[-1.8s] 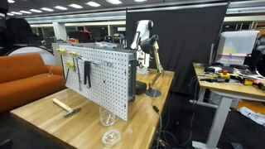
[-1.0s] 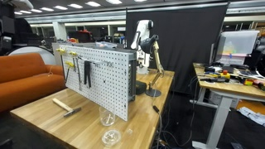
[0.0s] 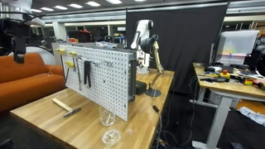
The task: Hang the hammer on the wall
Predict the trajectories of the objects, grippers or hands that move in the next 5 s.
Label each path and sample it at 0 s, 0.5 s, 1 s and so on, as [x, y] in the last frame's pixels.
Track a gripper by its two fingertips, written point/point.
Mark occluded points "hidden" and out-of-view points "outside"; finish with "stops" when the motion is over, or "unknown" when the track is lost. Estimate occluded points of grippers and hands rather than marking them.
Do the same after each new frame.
gripper: [20, 63]/[17, 61] [33, 72]/[31, 70] [34, 74]/[35, 71] [53, 82]/[57, 76] [55, 81]/[59, 76] [55, 87]/[62, 81] [53, 92]/[65, 88] [52, 97]/[64, 93] [50, 99]/[63, 95] [50, 104]/[64, 100] [52, 105]/[64, 100]

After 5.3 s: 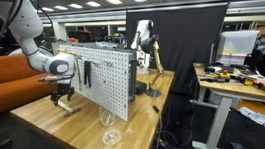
hammer with wooden handle: [66, 108] [66, 108] [66, 108] [66, 108] [69, 106] [70, 109] [68, 112] [70, 104] [71, 99] [73, 97] [72, 99]
gripper: [57, 105]/[68, 101] [58, 108]/[69, 103] [58, 110]/[70, 105] [62, 108]/[70, 105] [66, 107]/[70, 105] [70, 111]/[74, 109] [65, 114]/[69, 112] [70, 103]/[73, 101] [72, 103]/[74, 101] [74, 98]/[77, 96] [71, 99]/[74, 97]

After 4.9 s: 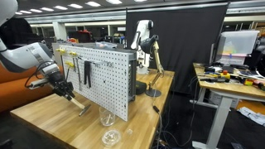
hammer with wooden handle: [72, 100] [72, 94] [72, 95] [73, 98] [75, 92] [65, 81] [62, 79] [59, 77] [46, 67] [43, 60] [44, 54]
gripper: [70, 99]/[73, 97] [71, 94]/[74, 92] [72, 96]/[75, 94] [71, 98]/[75, 96] [75, 94]/[77, 92] [64, 79]/[66, 78] [61, 78]/[63, 77] [61, 76]/[63, 75] [46, 66]/[49, 65] [43, 61]/[46, 60] [47, 49]/[49, 49]

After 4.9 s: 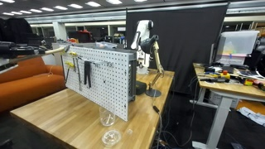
hammer with wooden handle: [42, 54] [48, 55] [53, 56] [57, 60] [60, 62] [64, 64] [67, 68] [67, 71] [86, 77] [93, 79] [89, 79]
gripper: [44, 52]/[47, 52] [54, 48]/[55, 48] [59, 52]/[60, 51] [61, 57]/[62, 57] [65, 58]/[66, 57] [67, 60]/[68, 60] [71, 63]/[72, 63] [71, 66]/[72, 66] [68, 65]/[71, 64] [67, 65]/[71, 64] [63, 70]/[69, 68]

